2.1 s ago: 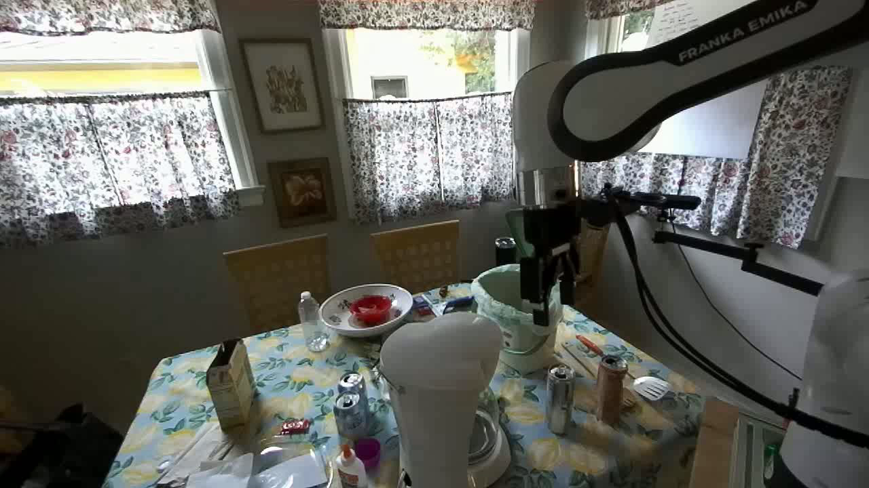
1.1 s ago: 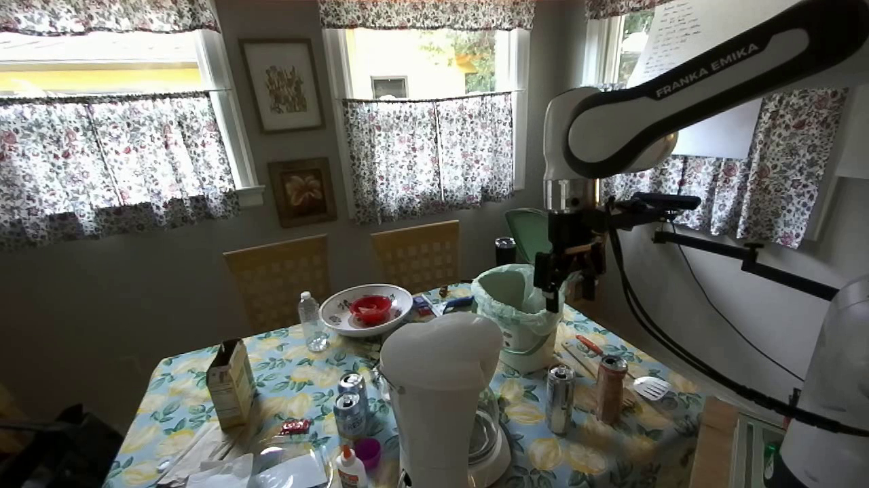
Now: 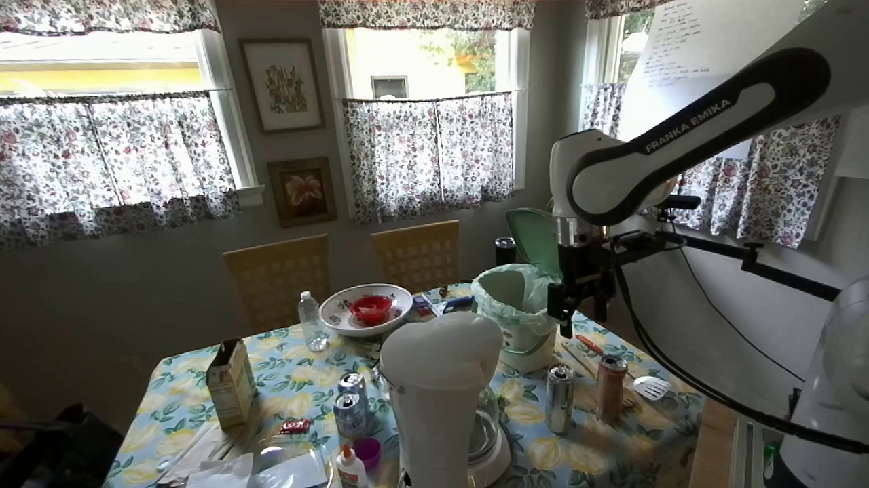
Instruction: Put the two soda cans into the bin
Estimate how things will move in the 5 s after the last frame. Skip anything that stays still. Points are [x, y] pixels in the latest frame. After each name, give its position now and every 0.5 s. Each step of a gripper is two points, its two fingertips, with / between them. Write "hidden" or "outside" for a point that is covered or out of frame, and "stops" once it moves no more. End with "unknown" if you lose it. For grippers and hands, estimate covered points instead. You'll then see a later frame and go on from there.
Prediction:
silver soda can: [559, 400] [559, 400] [559, 400] [559, 400] [559, 400] [556, 396] [550, 375] [540, 330] [539, 303] [541, 281] [540, 274]
gripper: [600, 320]/[568, 335] [598, 336]/[567, 350] [590, 346]/[562, 364] [582, 355]/[554, 372] [575, 360]/[549, 377] [569, 367]/[552, 379] [561, 348]/[544, 359] [554, 300]/[535, 309] [548, 264]/[528, 270] [553, 238]/[532, 242] [560, 250]/[538, 254]

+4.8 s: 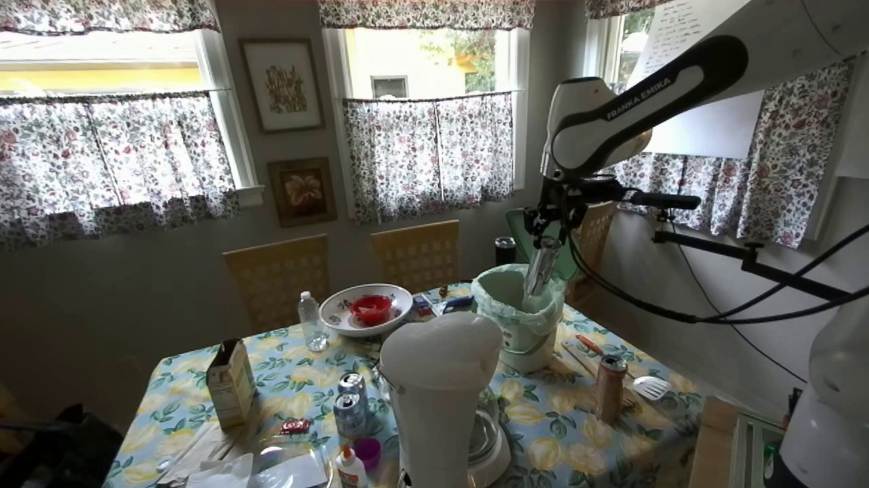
silver soda can: [542, 267] [536, 283] [530, 292] [525, 304] [525, 327] hidden hidden hidden hidden hidden hidden
gripper: [561, 243]/[538, 246] [555, 261]/[533, 264] [547, 270]/[526, 274] [539, 279]/[519, 284] [543, 280]/[512, 287] [555, 293]/[521, 300] [588, 314]/[551, 325] [608, 334]/[574, 349] [624, 337]/[598, 359] [622, 336]/[602, 360] [619, 343]/[600, 367]

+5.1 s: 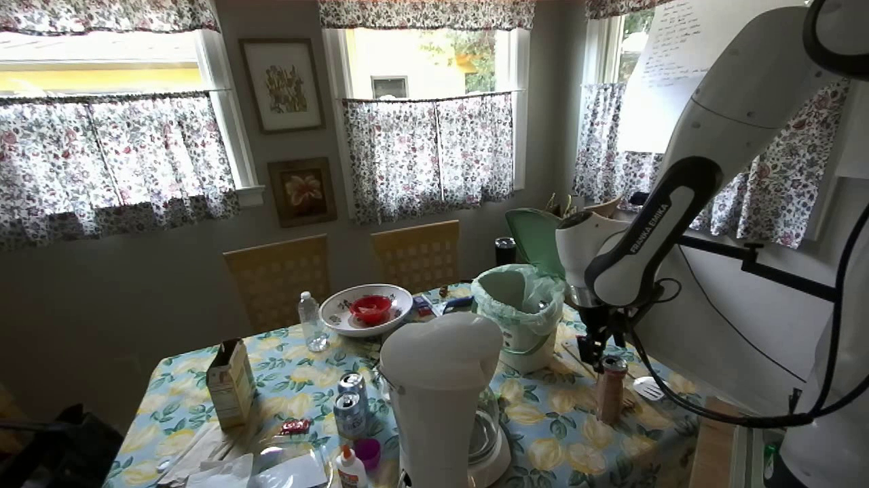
orange soda can: [610, 389] [610, 389] [609, 389] [601, 381] [580, 353] [566, 316] [554, 287] [543, 269] [534, 272] [527, 284] [527, 320]
gripper: [620, 345]/[600, 369] [622, 352]/[603, 377] [623, 361]/[611, 377] [618, 357]/[605, 372] [596, 327]/[581, 341] [586, 289]/[570, 302] [574, 259]/[556, 271] [567, 241]/[547, 251] [555, 253]/[536, 261] [548, 260]/[529, 269] [546, 257]/[518, 270]

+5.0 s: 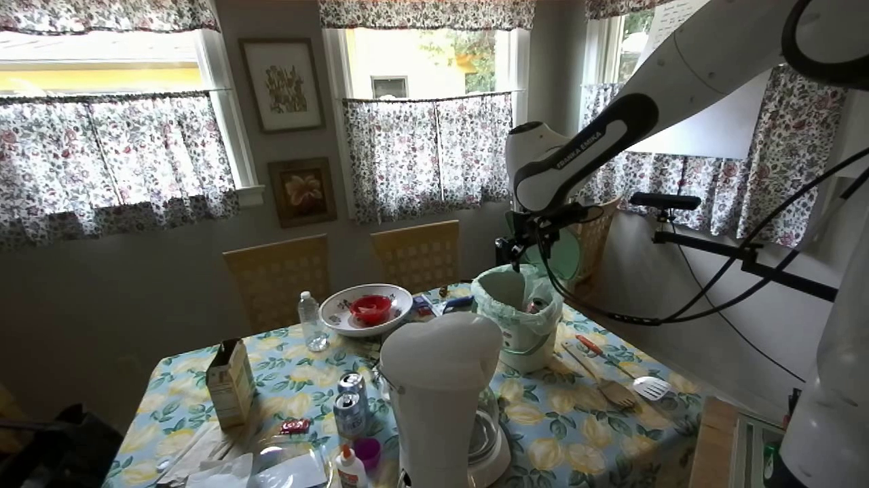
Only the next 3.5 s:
green bin lid: [543, 244] [543, 244] [543, 244] [543, 244] [543, 244] [543, 244] [541, 245] [528, 270]
gripper: [546, 257]/[518, 270] [543, 257]/[513, 269] [575, 238]/[541, 251] [604, 218]/[568, 230] [605, 212]/[574, 225] [585, 218]/[559, 229] [564, 228]/[540, 237] [549, 238]/[527, 246]

